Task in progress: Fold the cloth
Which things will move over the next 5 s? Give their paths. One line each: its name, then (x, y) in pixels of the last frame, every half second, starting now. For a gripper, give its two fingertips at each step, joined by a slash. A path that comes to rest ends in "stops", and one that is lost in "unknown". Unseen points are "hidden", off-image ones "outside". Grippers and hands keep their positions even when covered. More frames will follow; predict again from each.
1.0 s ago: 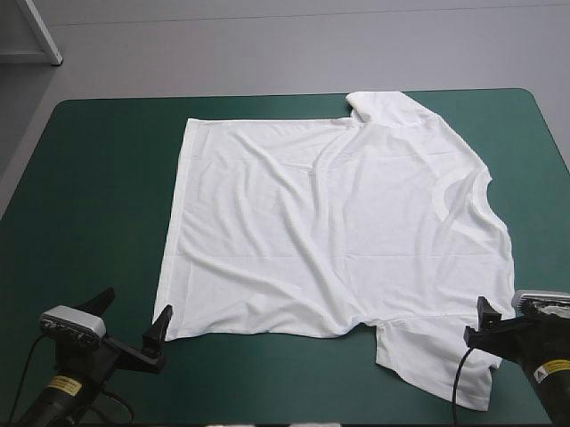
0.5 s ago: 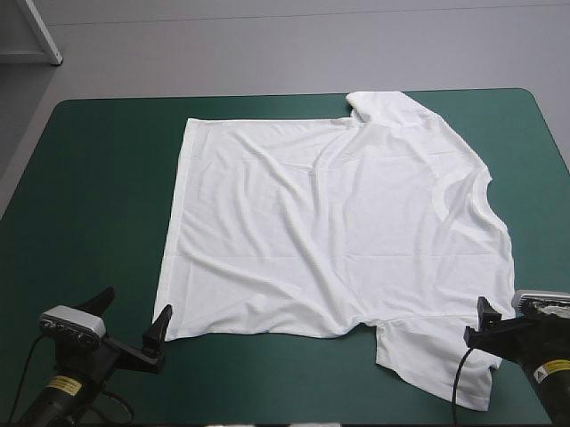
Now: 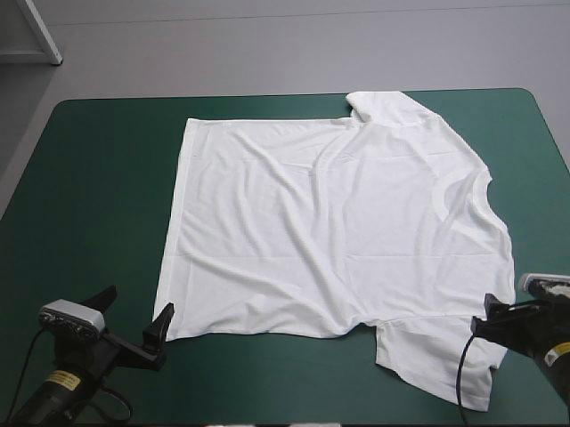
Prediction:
white T-shirt: (342, 239) (342, 239) (342, 239) (342, 239) (342, 239) (343, 239) (363, 239) (404, 227) (411, 224) stops
left gripper: (115, 286)/(172, 303) (125, 235)/(182, 250) (105, 186)/(168, 207) (102, 179)/(165, 201) (97, 175)/(162, 197) (97, 174)/(161, 195) (109, 178)/(171, 203) (120, 205)/(178, 231) (121, 206)/(179, 231) (122, 205)/(180, 230) (132, 199)/(188, 221)
right gripper: (488, 294)/(553, 296) (500, 249)/(556, 250) (488, 263)/(535, 268) (480, 273)/(515, 281) (491, 280)/(498, 283) (500, 281)/(504, 282) (525, 264)/(530, 266) outside (550, 183)/(568, 186) (534, 145)/(558, 153) (438, 197)/(447, 231)

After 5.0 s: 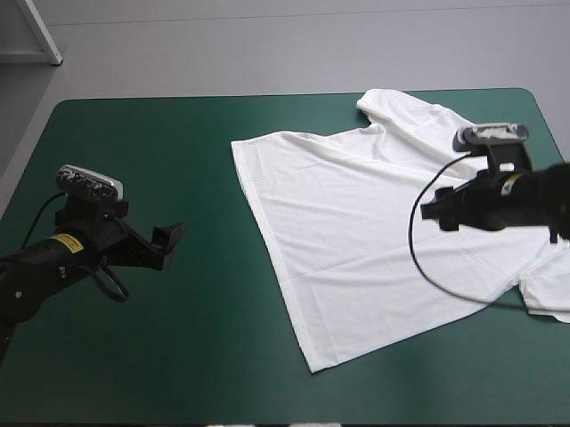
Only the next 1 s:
left gripper: (127, 202)/(185, 224) (179, 172)/(213, 190) (230, 141)/(240, 155)
right gripper: (440, 193)/(448, 227) (420, 244)/(432, 278) (400, 295)/(415, 328)

